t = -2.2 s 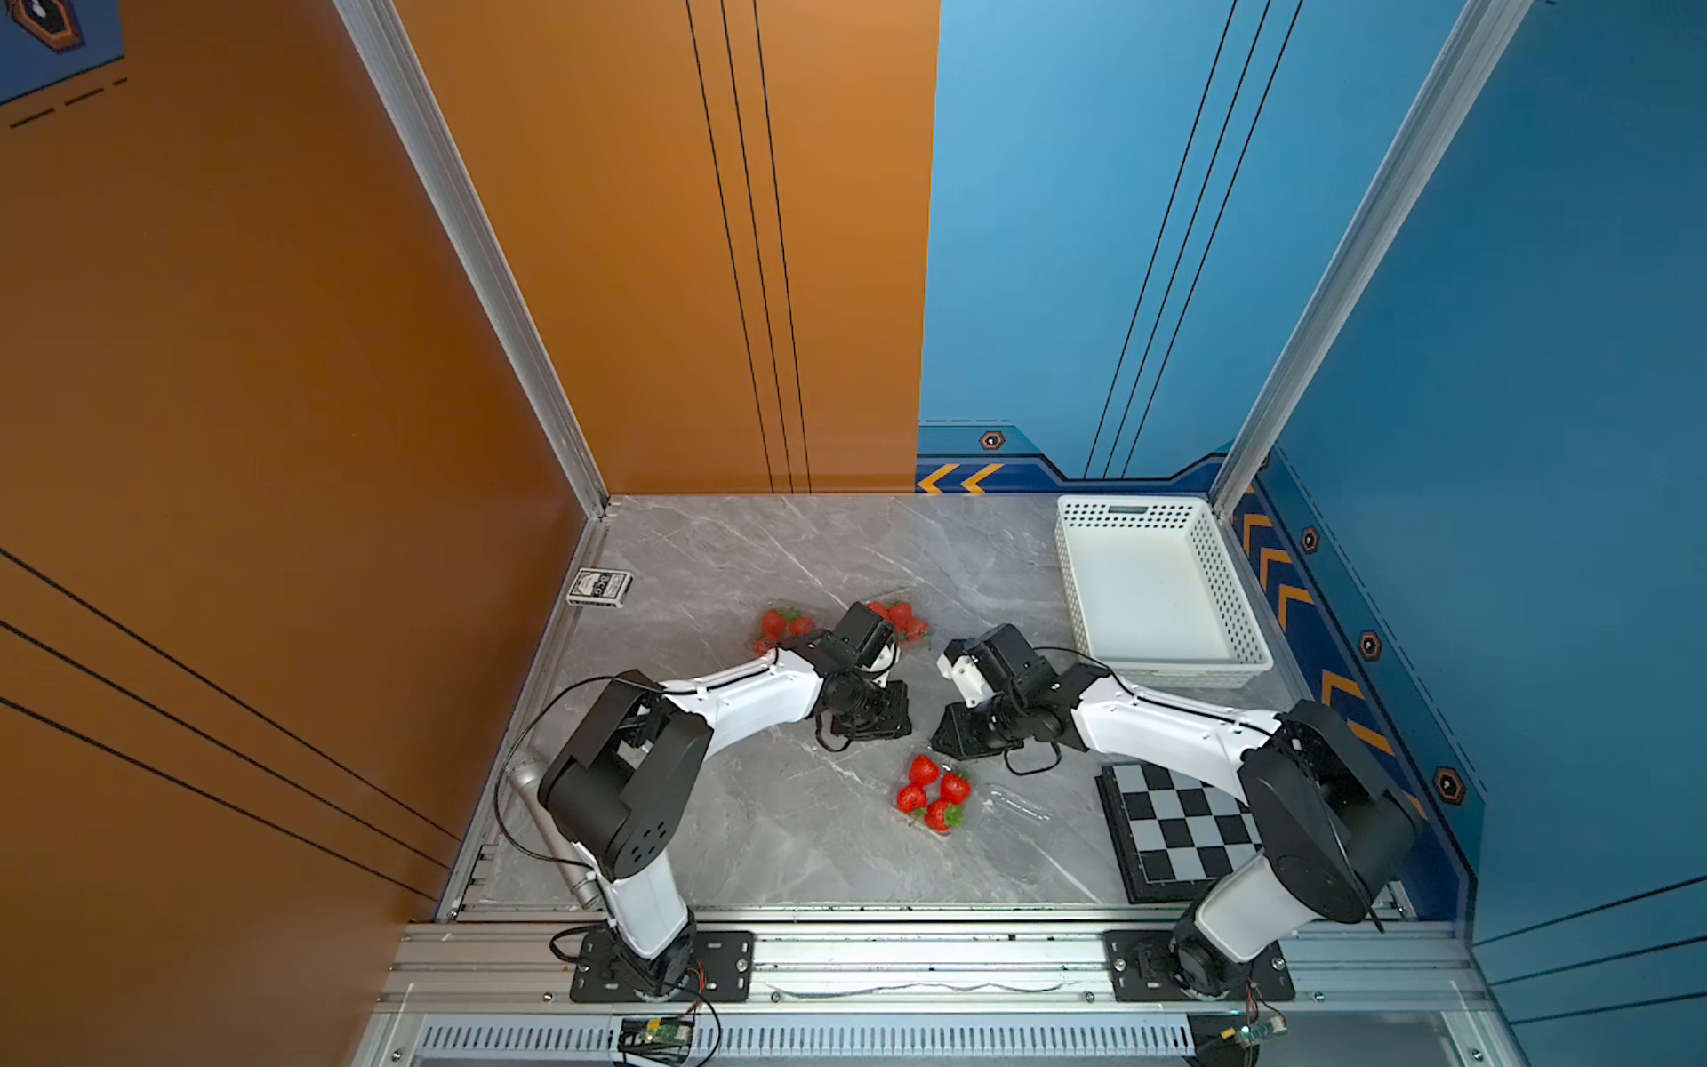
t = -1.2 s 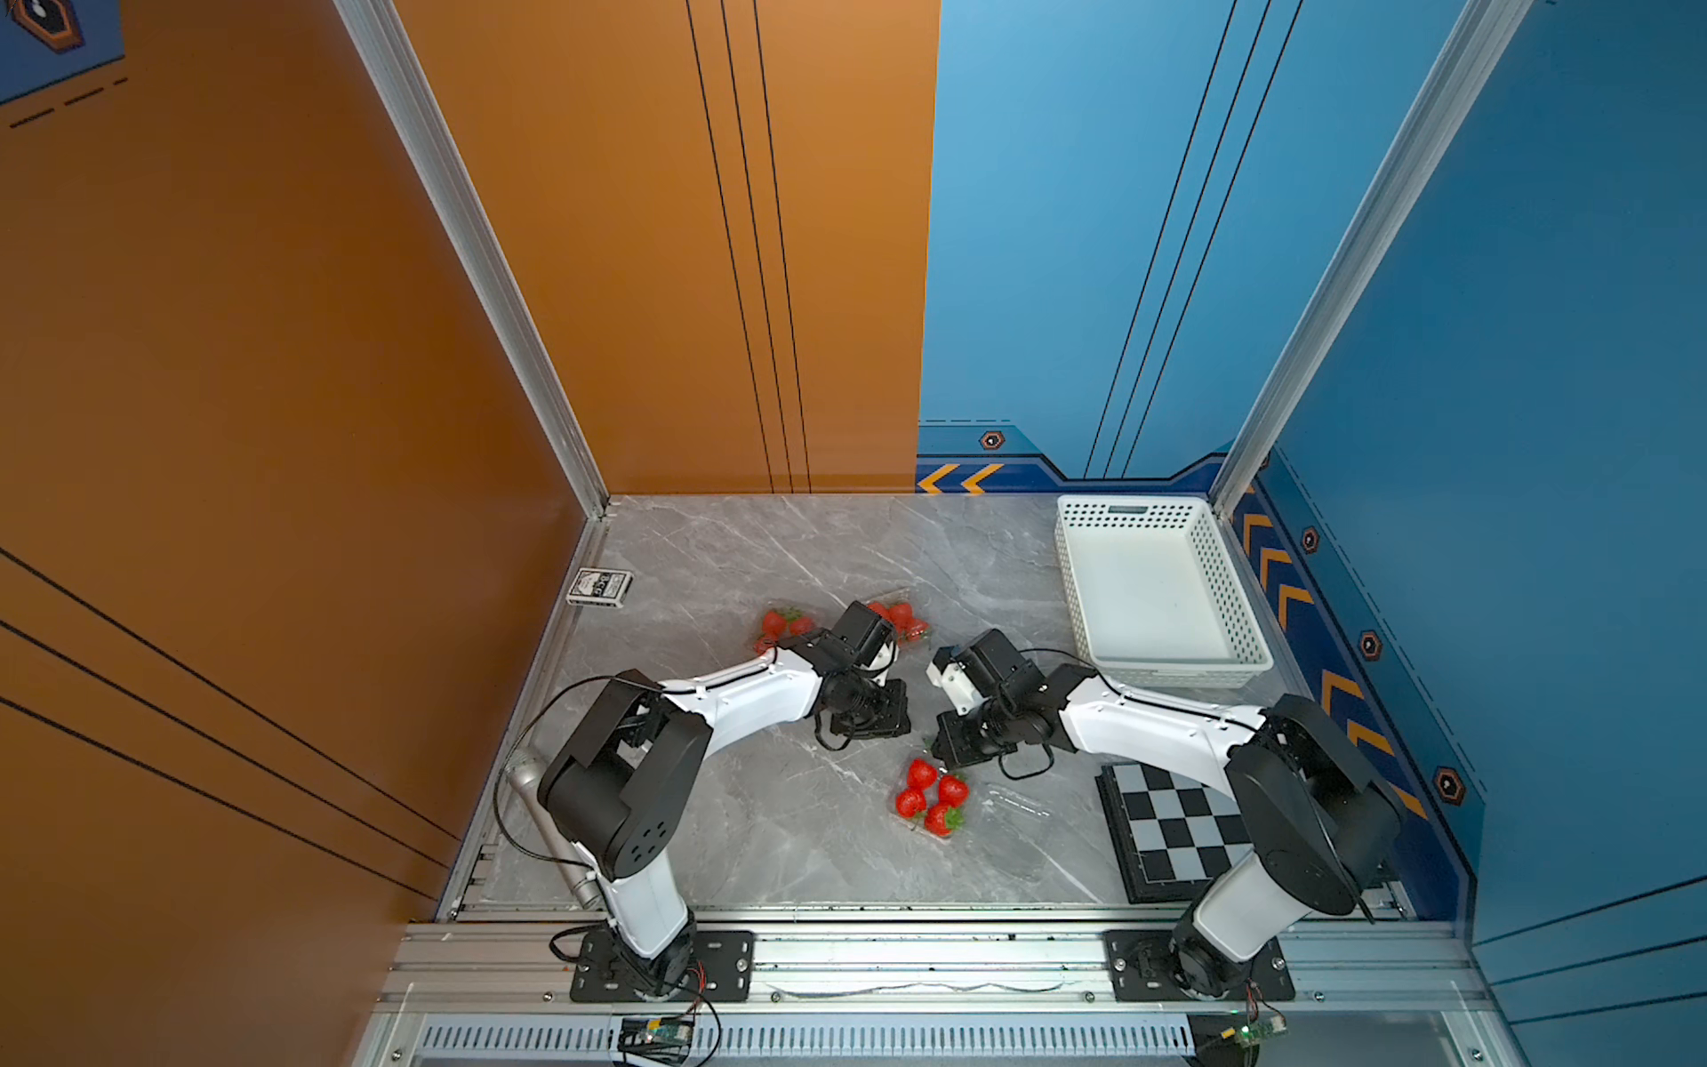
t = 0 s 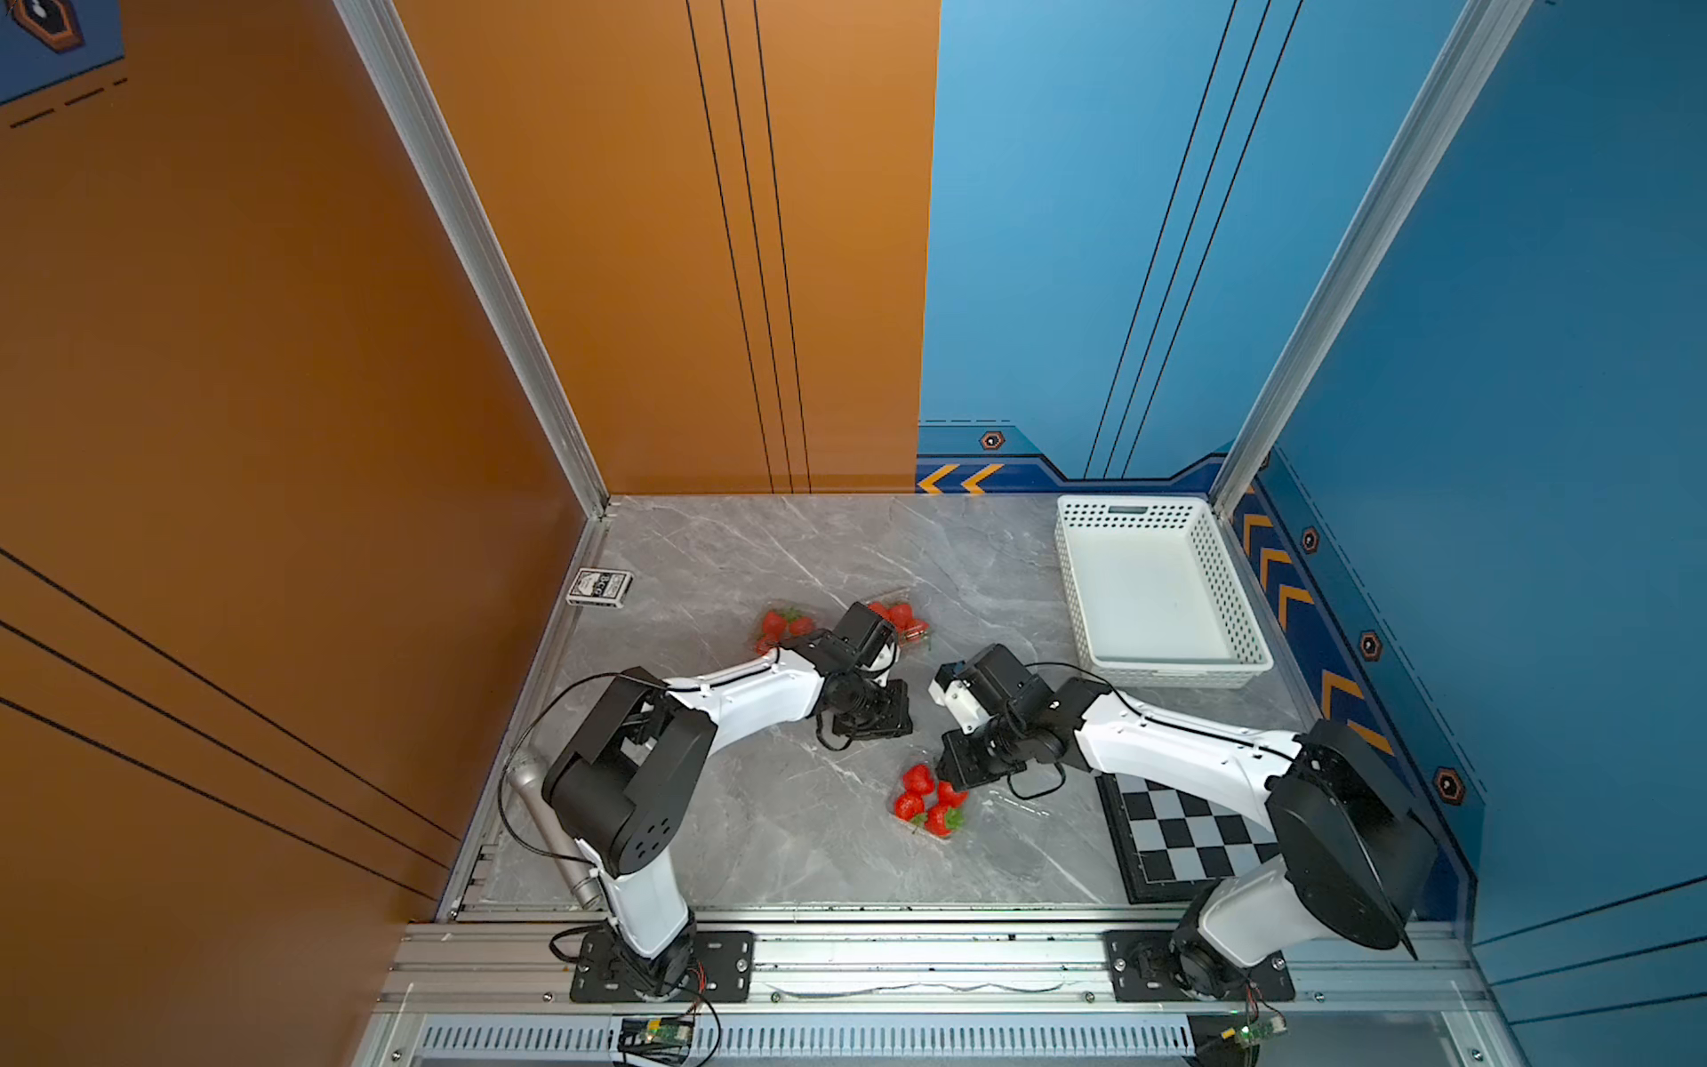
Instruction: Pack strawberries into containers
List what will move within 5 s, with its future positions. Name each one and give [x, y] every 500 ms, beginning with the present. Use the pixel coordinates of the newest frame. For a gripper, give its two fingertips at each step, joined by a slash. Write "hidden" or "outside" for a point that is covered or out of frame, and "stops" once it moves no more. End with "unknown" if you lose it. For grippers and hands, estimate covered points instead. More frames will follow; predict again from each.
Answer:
clear strawberry clamshell container: [931, 800] [943, 791] [950, 787] [950, 787] [950, 787] [950, 787] [949, 787] [933, 785] [907, 789] [893, 793] [893, 795]
robot's left gripper: [897, 730]/[911, 729] [898, 730]/[913, 728] [901, 735]/[916, 733] [909, 740]/[924, 739] [912, 743]/[927, 742] [913, 744]/[928, 743] [913, 744]/[928, 743] [895, 728]/[917, 725] [849, 743]/[872, 735] [841, 743]/[863, 734] [809, 775]/[838, 759]
robot's right gripper: [939, 775]/[939, 775] [936, 786]/[958, 781] [972, 760]/[995, 759] [1045, 816]/[1074, 831] [1045, 841]/[1074, 861] [1026, 832]/[1053, 853] [1005, 802]/[1027, 823] [961, 769]/[985, 790] [916, 765]/[943, 781] [893, 777]/[916, 790] [877, 786]/[892, 795]

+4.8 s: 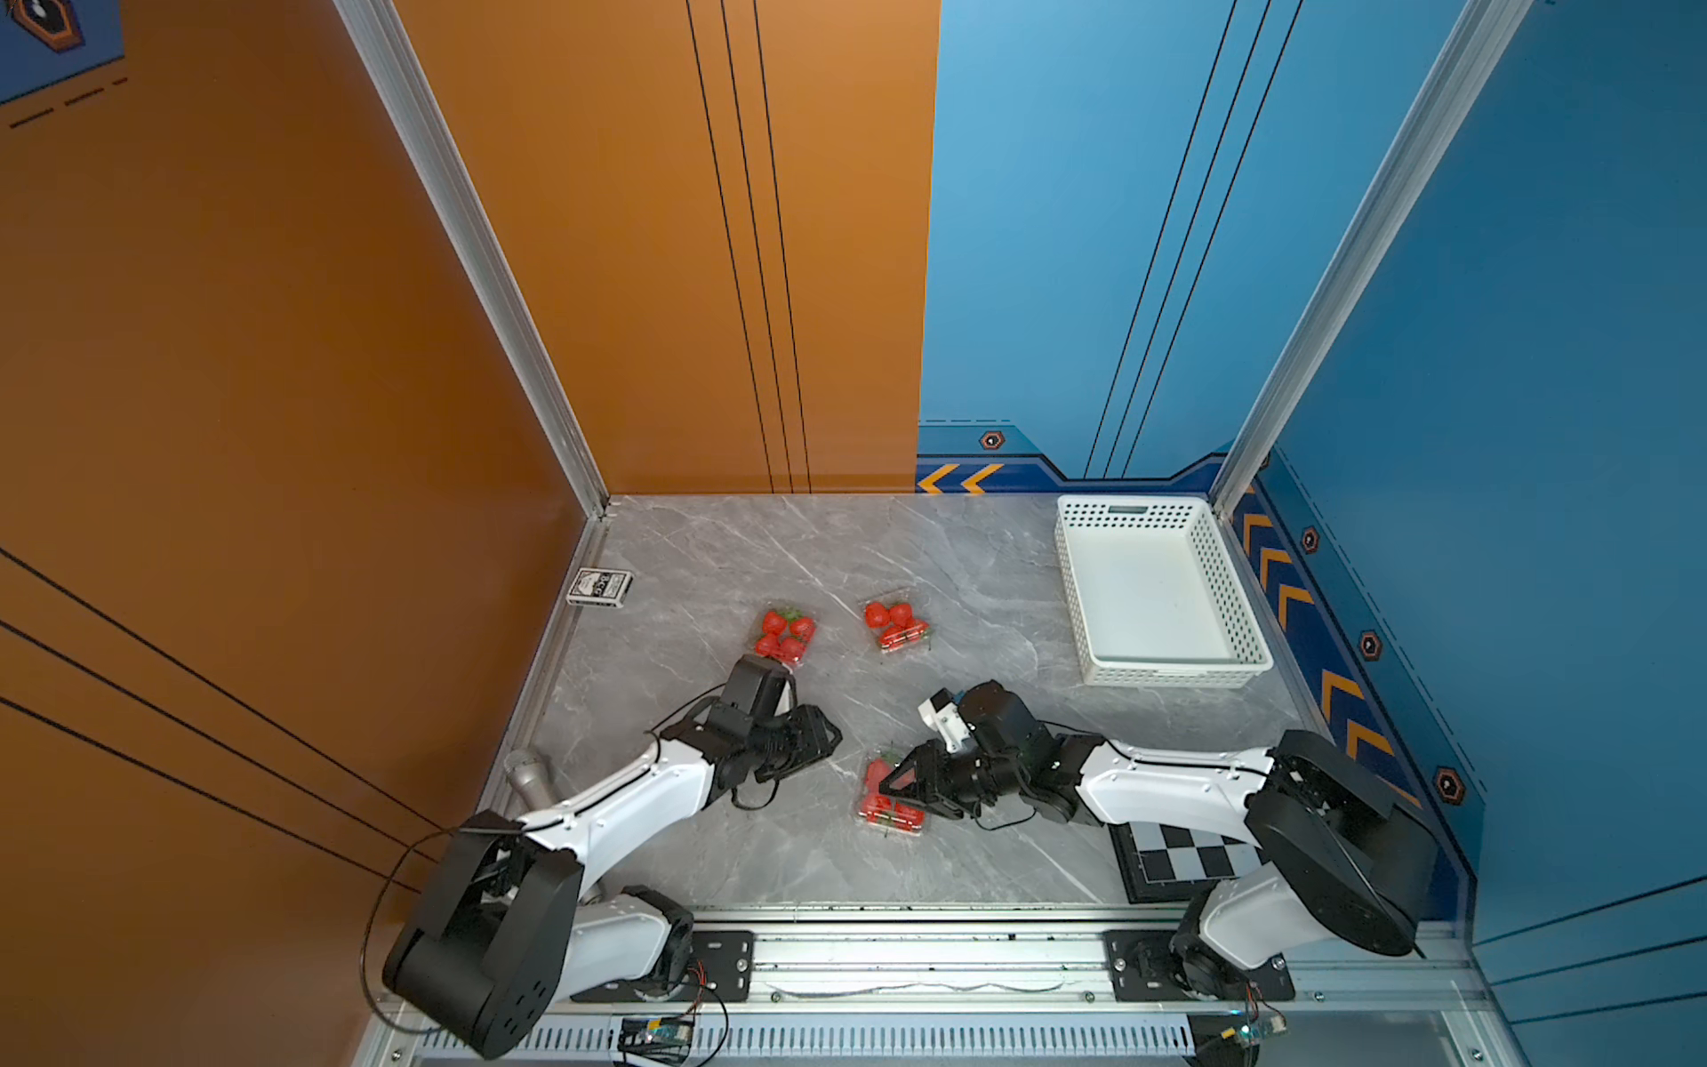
clear strawberry clamshell container: [893, 795] [893, 795] [899, 800] [899, 800] [903, 798] [911, 794] [918, 792] [920, 792] [920, 792] [927, 790] [932, 777]
robot's left gripper: [814, 750]/[840, 737] [834, 780]/[864, 765] [842, 801]/[871, 788] [839, 810]/[869, 796] [851, 813]/[874, 802] [864, 813]/[880, 805] [873, 816]/[881, 812] [862, 817]/[890, 803] [838, 812]/[871, 796] [858, 800]/[888, 787] [874, 786]/[898, 774]
robot's right gripper: [881, 790]/[898, 799] [876, 790]/[891, 797] [877, 791]/[891, 798] [878, 790]/[892, 798] [879, 789]/[893, 796] [882, 786]/[897, 793] [891, 777]/[905, 784] [897, 776]/[911, 783] [948, 762]/[980, 770] [949, 780]/[982, 791] [940, 783]/[964, 793]

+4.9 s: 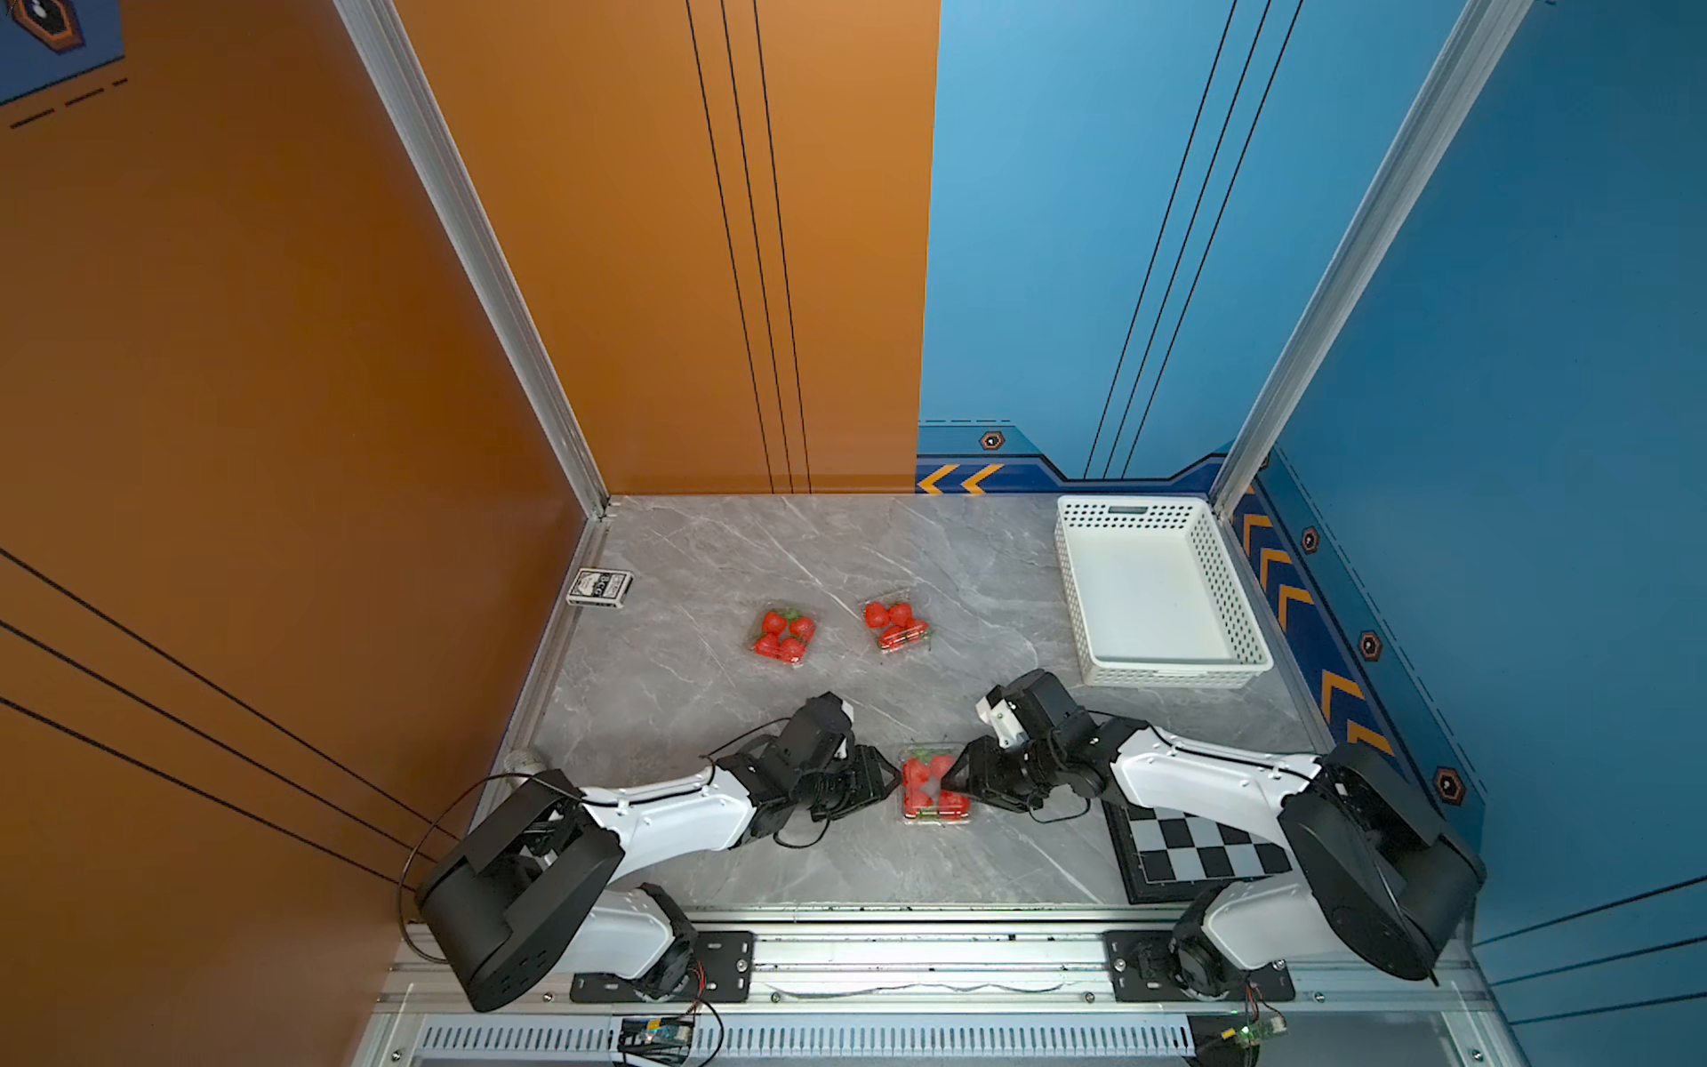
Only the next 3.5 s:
clear strawberry clamshell container: [936, 787] [918, 739] [906, 703] stops
robot's left gripper: [874, 789]/[899, 778] [873, 740]/[893, 728] [854, 704]/[878, 688] [786, 690]/[818, 678] [666, 659]/[734, 649] stops
robot's right gripper: [943, 785]/[968, 795] [928, 742]/[949, 753] [910, 682]/[939, 698] [964, 669]/[1007, 679] [1095, 630]/[1170, 635] [1125, 648]/[1198, 654] [1129, 633]/[1199, 648] [1126, 625]/[1194, 640]

